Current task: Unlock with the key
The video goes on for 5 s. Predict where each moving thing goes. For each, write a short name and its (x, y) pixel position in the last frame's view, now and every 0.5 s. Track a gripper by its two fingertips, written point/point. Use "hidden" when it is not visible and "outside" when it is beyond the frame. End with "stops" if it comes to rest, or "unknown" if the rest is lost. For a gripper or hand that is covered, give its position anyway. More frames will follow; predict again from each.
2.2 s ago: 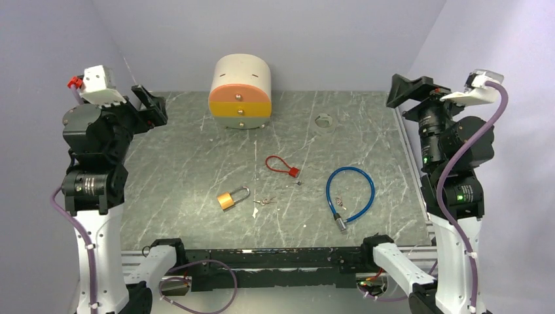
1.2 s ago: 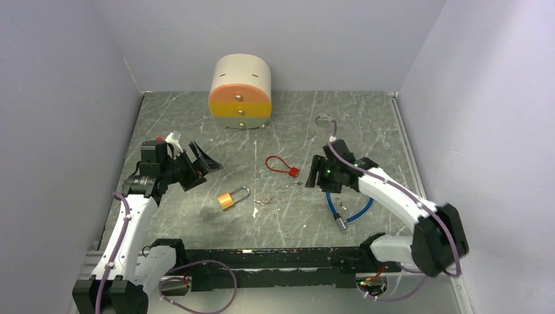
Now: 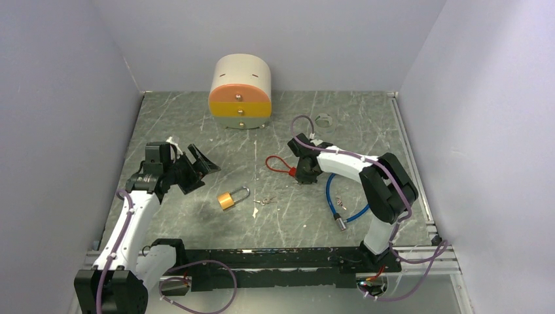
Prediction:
small keys on a ring: (296, 184) hidden hidden (257, 154) (258, 155) (259, 158) (259, 158) (262, 154) (264, 149) (263, 150) (263, 155)
robot's left gripper: (204, 182)/(219, 168) (209, 180)/(223, 165) (228, 166)/(236, 150) (249, 162)/(255, 155) (256, 153)/(261, 156) (262, 159)/(263, 160) (263, 160)/(263, 160) (264, 154)/(264, 154) (265, 146)/(265, 146) (264, 146)/(265, 146) (251, 150)/(262, 151)
robot's right gripper: (302, 181)/(303, 182) (303, 182)/(303, 182) (277, 166)/(277, 166) (258, 152)/(258, 152) (256, 153)/(256, 153) (260, 157)/(260, 157) (258, 154)/(266, 154) (261, 166)/(268, 164) (259, 157)/(261, 157) (260, 154)/(260, 154) (274, 158)/(274, 158)

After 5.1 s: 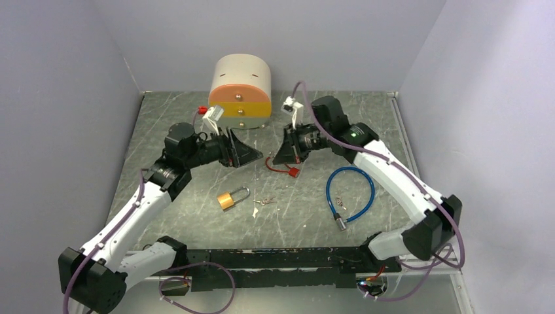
small keys on a ring: (263, 156) (268, 170) (275, 178) (278, 181) (277, 182) (275, 174) (272, 154) (270, 140) (268, 130) (269, 126) (276, 139)
robot's left gripper: (251, 151)/(262, 154) (259, 160)/(265, 168) (272, 168)/(273, 176) (279, 178)/(279, 179) (279, 175)/(279, 178) (279, 175)/(279, 175) (274, 154)/(274, 154) (267, 125)/(267, 125) (265, 120)/(265, 120) (264, 121)/(264, 121) (254, 134)/(261, 144)
robot's right gripper: (274, 162)/(274, 162) (286, 175)/(286, 175) (281, 182)/(281, 182) (281, 184)/(281, 184) (282, 185)/(282, 185) (282, 185)/(282, 185) (292, 157)/(307, 149) (277, 122)/(283, 122) (270, 119)/(272, 119) (269, 119)/(269, 119) (280, 126)/(280, 126)

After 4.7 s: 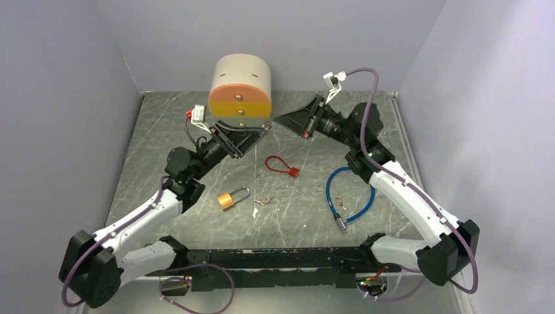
small keys on a ring: (270, 126) (281, 149) (281, 153) (280, 155) (281, 149) (281, 145) (280, 143) (279, 140) stops
robot's left gripper: (263, 128)/(265, 130) (262, 133)/(267, 146) (281, 154)/(281, 156) (281, 154)/(281, 154) (280, 143)/(280, 143) (279, 137)/(279, 137) (279, 136)/(279, 136) (279, 133)/(279, 133) (280, 133)/(280, 133) stops
robot's right gripper: (274, 117)/(274, 117) (282, 139)/(282, 139) (279, 148)/(279, 147) (277, 150)/(278, 143) (280, 139)/(283, 134) (280, 138)/(282, 133) (278, 141)/(281, 134) (276, 143)/(280, 136) (276, 144)/(278, 140) stops

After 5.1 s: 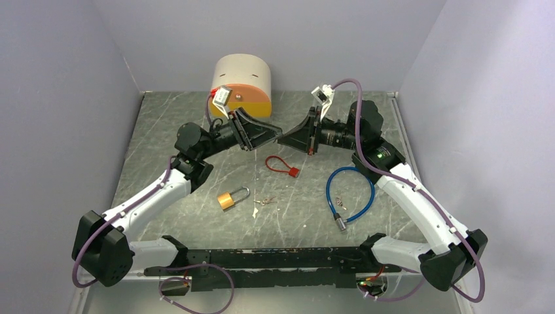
small keys on a ring: (279, 138) (280, 137) (281, 136) (280, 136) (278, 136) (278, 137) (277, 138) (275, 139) (274, 134) stops
robot's left gripper: (281, 129)/(282, 131) (280, 134)/(280, 135) (280, 128)/(279, 128) (279, 134)/(280, 125) (283, 144)/(282, 127) (282, 139)/(281, 129) (281, 136)/(281, 134) (277, 135)/(277, 135) (276, 126)/(276, 126) (276, 119)/(276, 119) (277, 118)/(277, 118)
robot's right gripper: (279, 139)/(279, 139) (279, 132)/(280, 132) (279, 133)/(279, 133) (279, 135)/(280, 135) (278, 135)/(278, 135) (277, 141)/(277, 140) (278, 145)/(278, 145) (278, 160)/(281, 151) (277, 137)/(279, 131) (273, 130)/(274, 128) (272, 129)/(272, 128)

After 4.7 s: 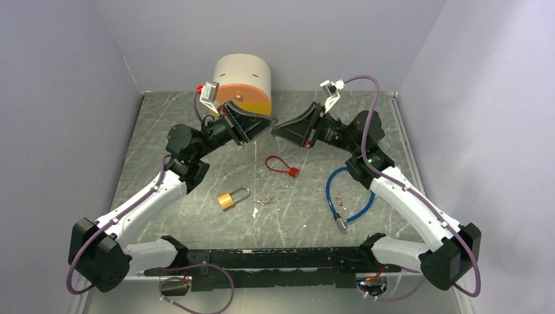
small keys on a ring: (274, 128) (272, 134) (281, 148) (278, 145) (276, 144) (275, 140) (275, 137) (276, 135) (277, 140) (277, 146) (288, 147)
robot's left gripper: (276, 118)/(276, 118) (275, 116)/(276, 119) (245, 122)/(255, 117) (271, 136)/(273, 121) (275, 139)/(275, 130) (276, 133)/(276, 130) (275, 132)/(275, 132) (276, 126)/(276, 126) (279, 132)/(279, 132) (279, 128)/(280, 128) (247, 130)/(259, 122)
robot's right gripper: (272, 129)/(273, 128) (273, 129)/(273, 129) (280, 140)/(280, 140) (277, 137)/(277, 136) (276, 136)/(276, 136) (276, 136)/(276, 135) (275, 138)/(276, 136) (278, 136)/(280, 134) (277, 138)/(278, 138) (277, 138)/(277, 138) (289, 138)/(289, 138)

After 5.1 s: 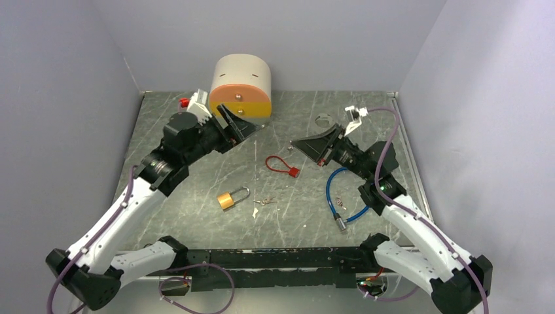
small keys on a ring: (290, 147) (307, 163) (318, 183) (320, 186) (319, 191) (318, 193) (318, 193) (318, 193) (318, 194) (320, 196) (324, 201)
red cable padlock: (283, 167) (283, 167) (283, 167) (285, 164) (287, 169) (287, 170) (287, 170) (287, 170) (292, 172) (305, 180) (310, 191)
robot's left gripper: (244, 135)/(259, 126) (264, 164)/(282, 154) (281, 172)/(301, 164) (287, 171)/(294, 169) (286, 177)/(294, 177) (280, 175)/(296, 174) (290, 167)/(296, 167) (291, 174)/(291, 174) (296, 172)/(296, 172) (308, 183)/(308, 183) (311, 193)/(311, 193)
robot's right gripper: (292, 141)/(292, 141) (310, 154)/(310, 154) (322, 180)/(322, 180) (324, 181)/(324, 181) (323, 186)/(323, 186) (321, 188)/(322, 188) (321, 189)/(321, 189) (321, 190)/(321, 190) (321, 190)/(321, 190) (323, 191)/(323, 191) (326, 197)/(326, 197)

